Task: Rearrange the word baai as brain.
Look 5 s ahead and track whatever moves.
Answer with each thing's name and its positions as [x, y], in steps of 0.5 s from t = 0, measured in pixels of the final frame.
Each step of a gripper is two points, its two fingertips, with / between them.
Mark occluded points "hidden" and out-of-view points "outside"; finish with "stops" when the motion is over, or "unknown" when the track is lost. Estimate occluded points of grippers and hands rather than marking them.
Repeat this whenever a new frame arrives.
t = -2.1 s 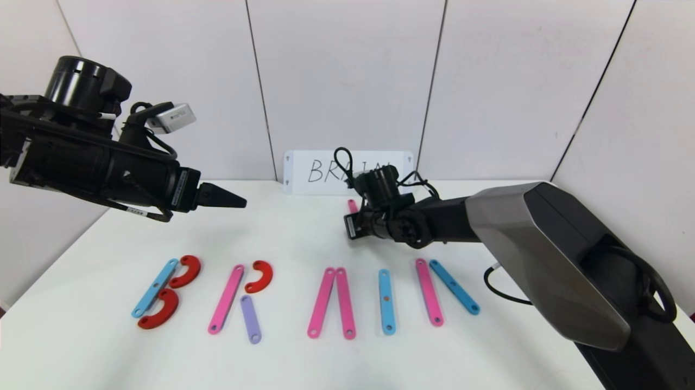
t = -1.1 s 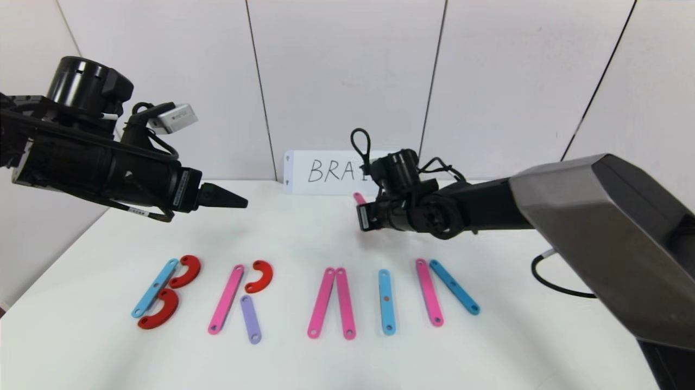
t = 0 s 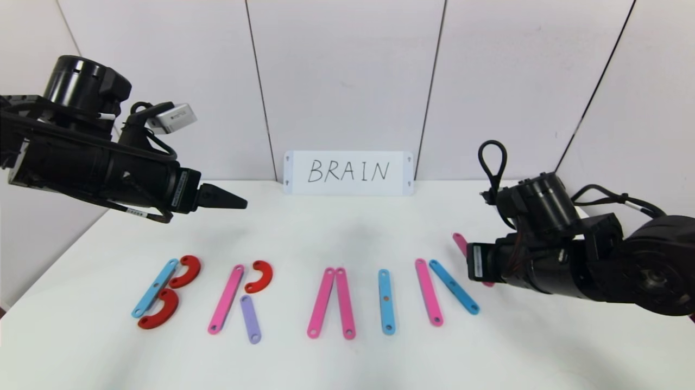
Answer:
pink stick: [474, 260] [475, 268] [476, 275] [477, 280] [477, 283] stops
robot's right gripper: [475, 259]/[482, 259] [482, 270]/[490, 270] [480, 276]/[487, 276] [479, 281]/[486, 282] [479, 285]/[486, 286] [475, 286]/[492, 288] [458, 280]/[507, 285] [454, 272]/[505, 275] [455, 284]/[507, 282] [452, 297]/[504, 293] [459, 308]/[512, 301]

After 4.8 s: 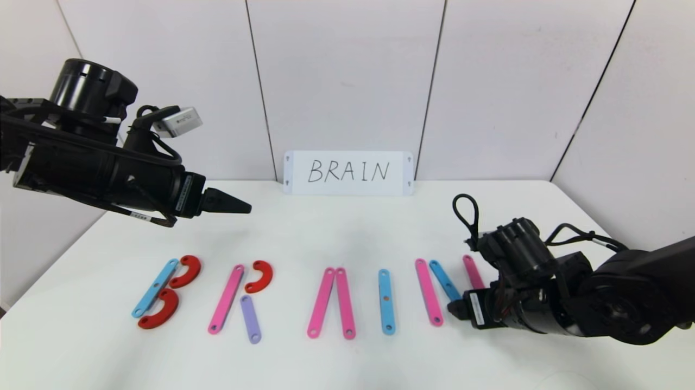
robot's left gripper: [207, 200]/[245, 207] [208, 201]/[246, 209] [209, 201]/[247, 209] [209, 202]/[247, 210] [209, 202]/[247, 210] [209, 202]/[247, 210] [209, 202]/[247, 210] [211, 202]/[248, 211] [208, 201]/[247, 210] [180, 205]/[226, 216] [94, 239]/[155, 256]
robot's right gripper: [456, 306]/[509, 300] [465, 307]/[519, 301] [470, 304]/[525, 300] [458, 285]/[511, 282] [434, 268]/[484, 264] [422, 271]/[471, 262] [423, 270]/[471, 262] [429, 268]/[477, 261] [431, 252]/[482, 247] [464, 241]/[522, 237] [562, 269]/[630, 260]

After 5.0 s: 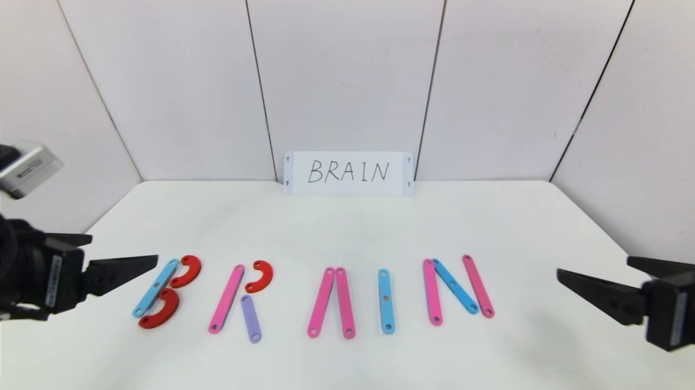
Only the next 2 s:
robot's left gripper: [94, 239]/[155, 256] outside/[52, 344] outside outside outside
robot's right gripper: [562, 269]/[630, 260] outside outside outside outside

